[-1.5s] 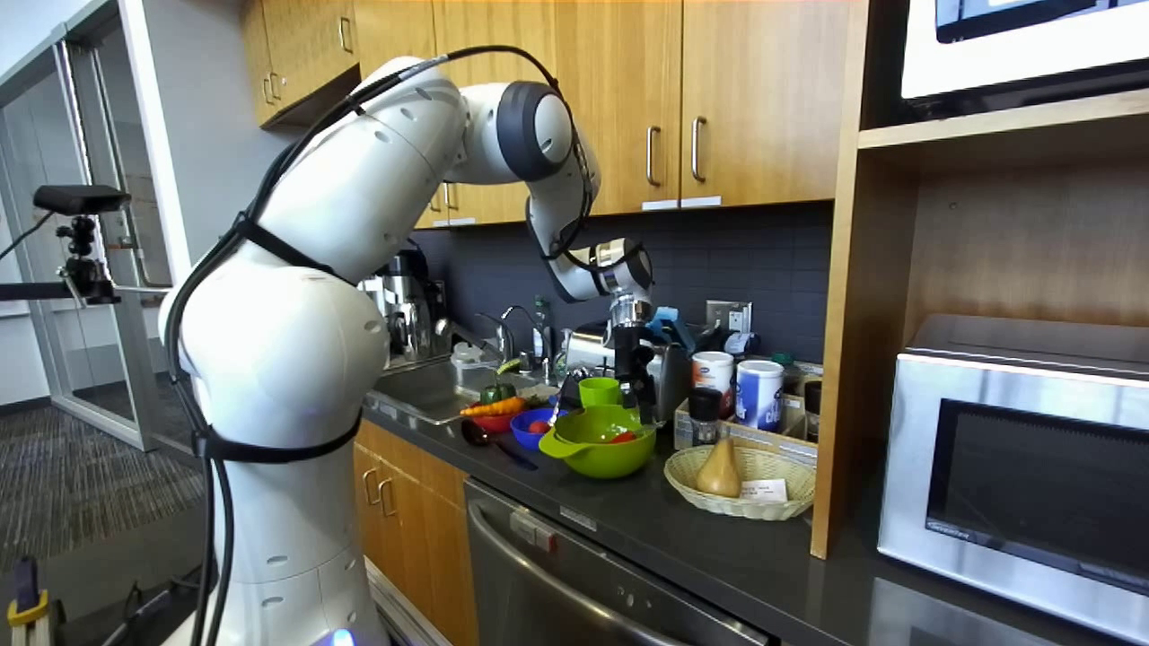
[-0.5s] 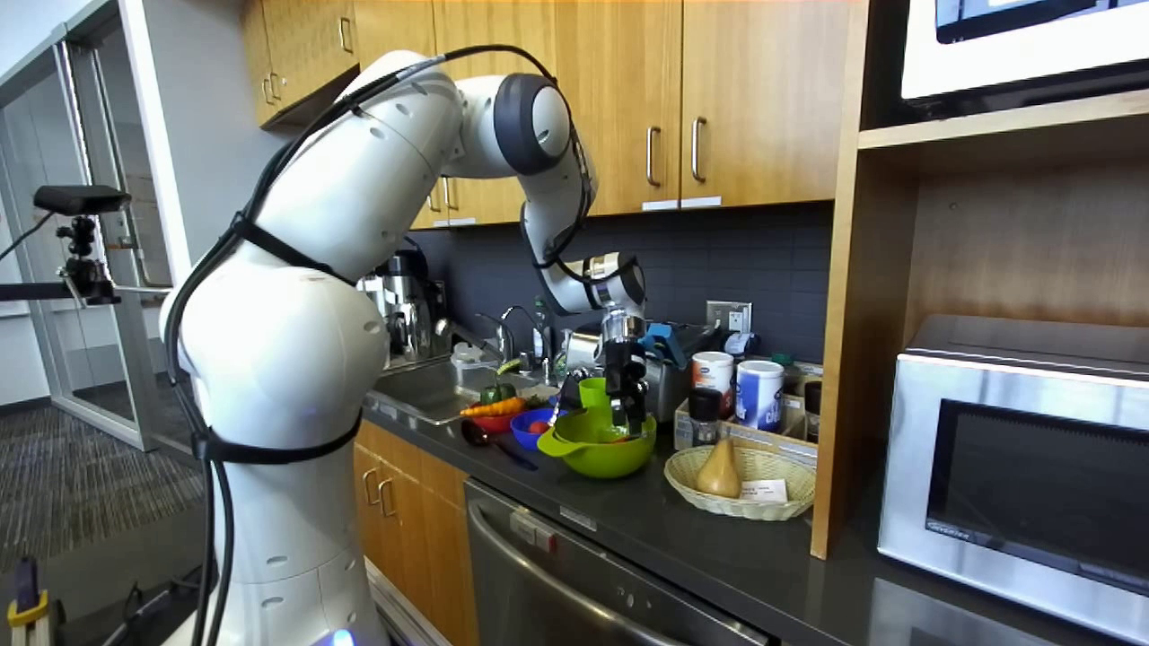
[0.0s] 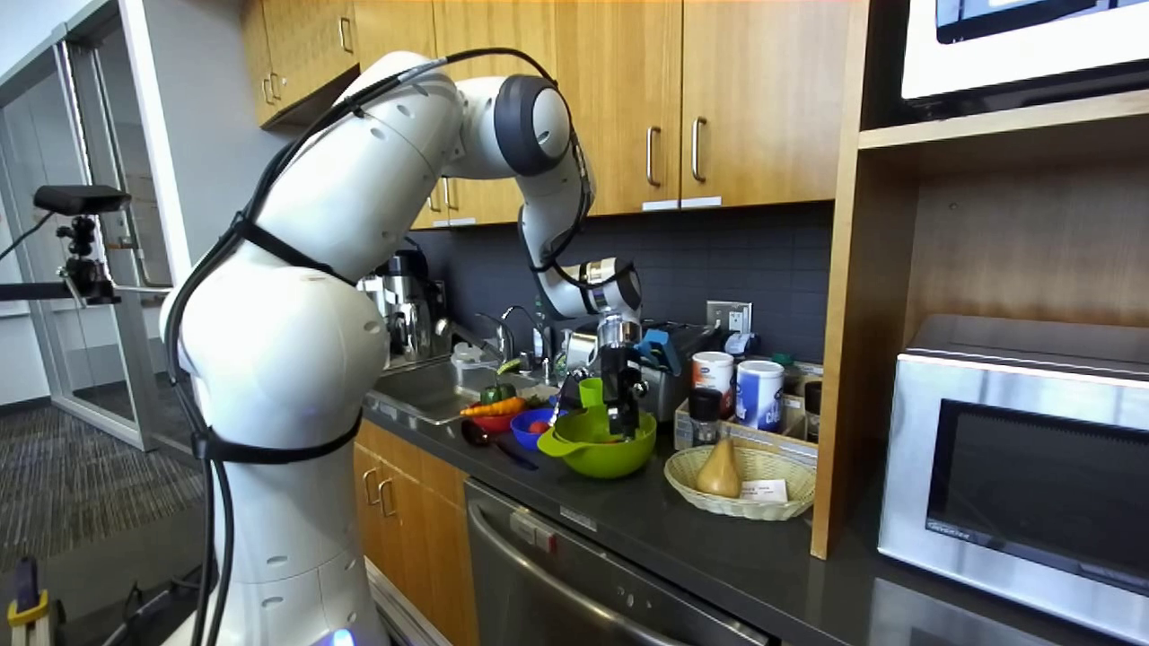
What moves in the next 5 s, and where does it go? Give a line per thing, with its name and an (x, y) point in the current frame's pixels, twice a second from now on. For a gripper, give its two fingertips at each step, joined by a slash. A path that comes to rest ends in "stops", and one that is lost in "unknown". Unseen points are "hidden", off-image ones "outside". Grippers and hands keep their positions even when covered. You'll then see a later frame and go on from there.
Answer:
red measuring cup with metal handle: (614, 445) (604, 443) (595, 442) (591, 439) (589, 432) (591, 427) (594, 424) (602, 423) (607, 420) stops
gripper: (629, 446)/(617, 432) (624, 448)/(620, 443) (622, 447)/(622, 446) (623, 446)/(622, 445) (620, 435)/(620, 435) (621, 430)/(621, 429) (625, 425)/(625, 425) (633, 424)/(633, 424) (637, 422)/(637, 422) (647, 424)/(647, 425) (647, 422)/(647, 422)

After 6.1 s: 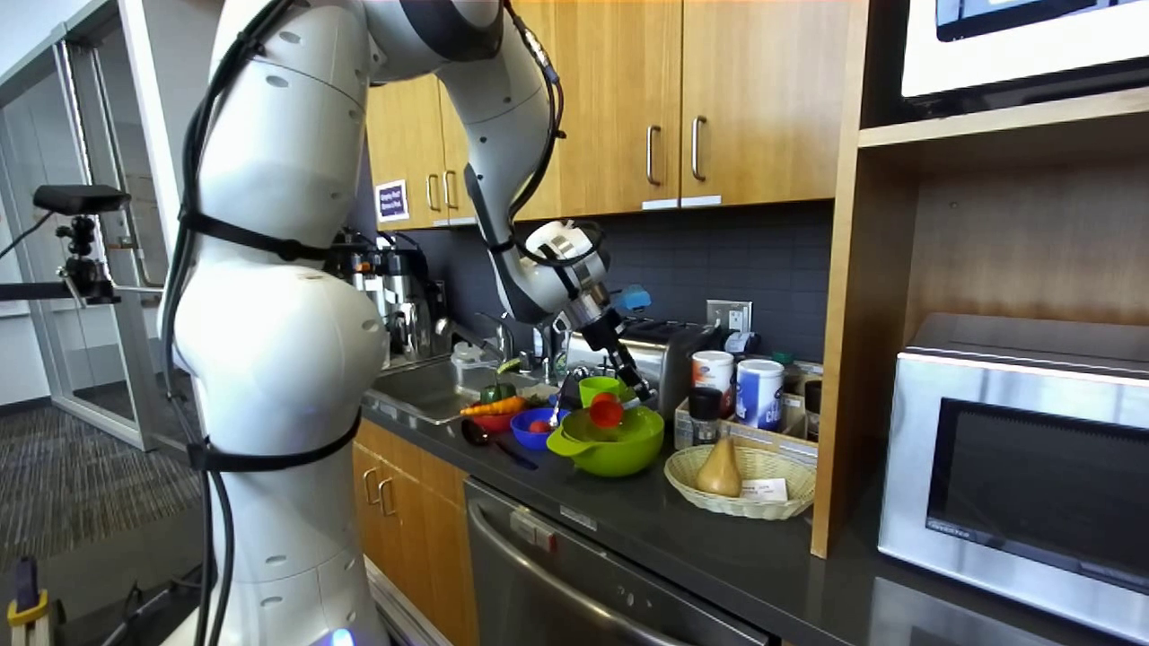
red measuring cup with metal handle: (616, 409) (619, 407) (625, 416) (626, 428) (625, 431) (627, 431) (629, 432) (630, 433) (628, 436) stops
gripper: (646, 397)/(646, 398) (648, 392)/(648, 393) (654, 399)/(655, 399) (653, 418)/(653, 419) (653, 419)/(653, 420) (655, 421)/(655, 421) (656, 423)/(657, 423) (659, 427)/(659, 428) (657, 430)/(657, 431) stops

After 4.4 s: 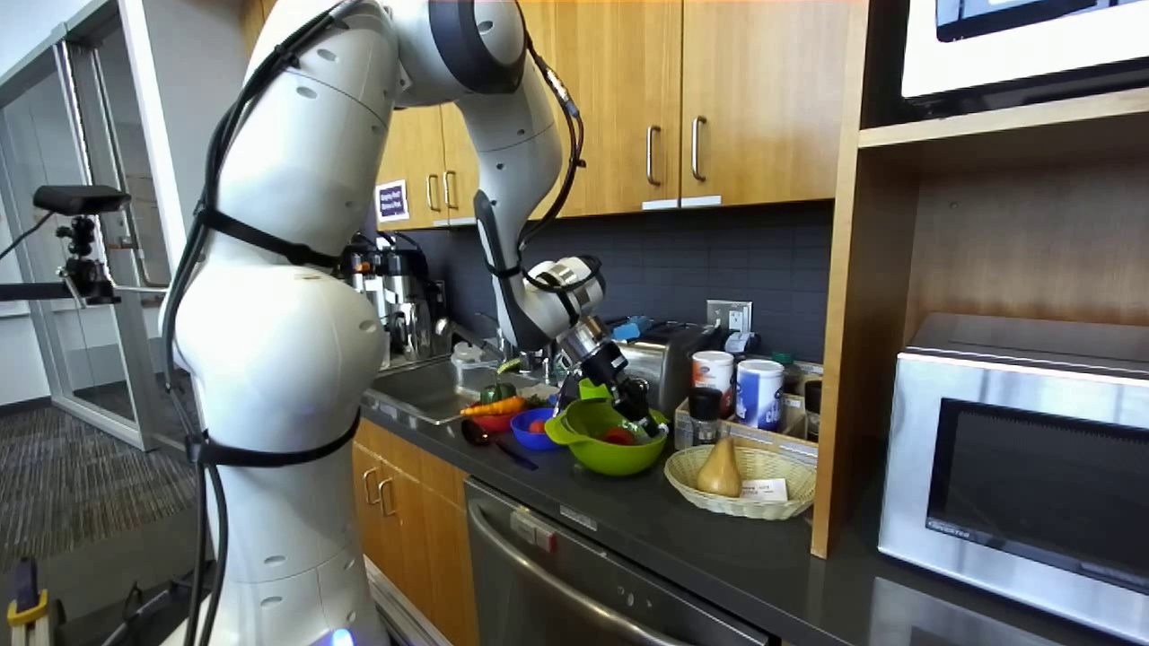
red measuring cup with metal handle: (627, 438) (624, 442) (622, 444) (619, 446) (615, 450) (610, 453) (603, 451) (599, 445) (595, 439) (594, 428) (585, 393)
gripper: (656, 432)/(655, 433) (653, 435)/(653, 435) (651, 439)/(650, 440) (648, 442)/(648, 442) (642, 446)/(641, 446) (639, 447)/(638, 447) (629, 443)/(628, 443) (628, 435)/(627, 435) (623, 423)/(622, 422) (626, 416)/(625, 415) (615, 370)/(614, 369)

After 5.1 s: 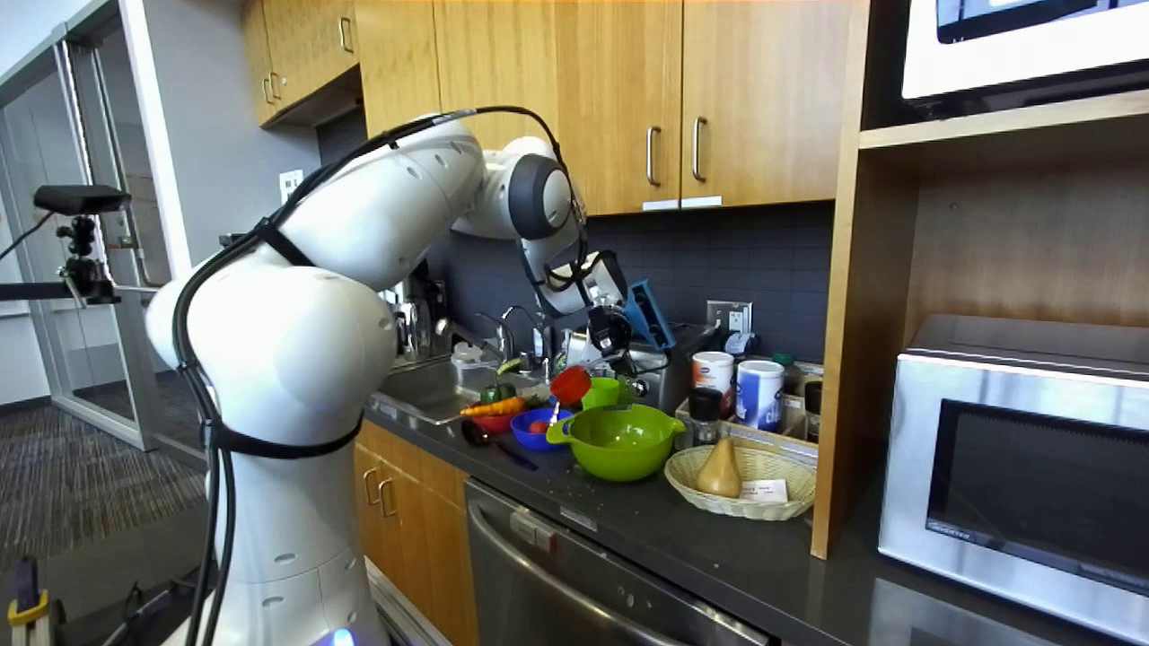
red measuring cup with metal handle: (582, 380) (577, 360) (579, 356) (582, 352) (587, 350) (593, 351) (598, 352) (604, 359) (610, 362) (618, 366) (623, 370)
gripper: (609, 356)/(608, 354) (604, 331)/(603, 330) (607, 332)/(607, 330) (611, 328)/(611, 327) (617, 331)/(617, 329) (625, 331)/(624, 329) (628, 334)/(628, 333) (636, 345)/(635, 343) (643, 348)/(643, 347) (656, 354)/(655, 353) (658, 360)/(658, 359)

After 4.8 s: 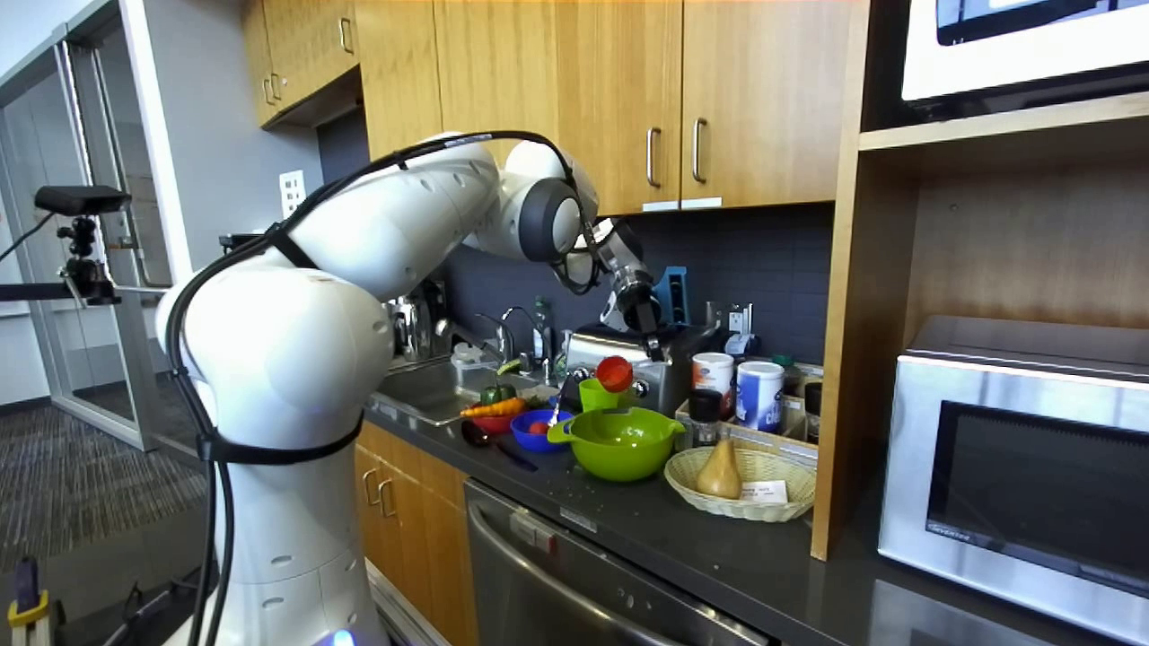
red measuring cup with metal handle: (623, 370) (623, 372) (627, 373) (623, 376) (619, 379) (616, 381) (614, 382) stops
gripper: (657, 359)/(657, 358) (658, 361)/(658, 360) (661, 363)/(661, 362) (659, 366)/(659, 365) (654, 371)/(654, 370) (649, 375)/(649, 374) (646, 376)/(646, 375) stops

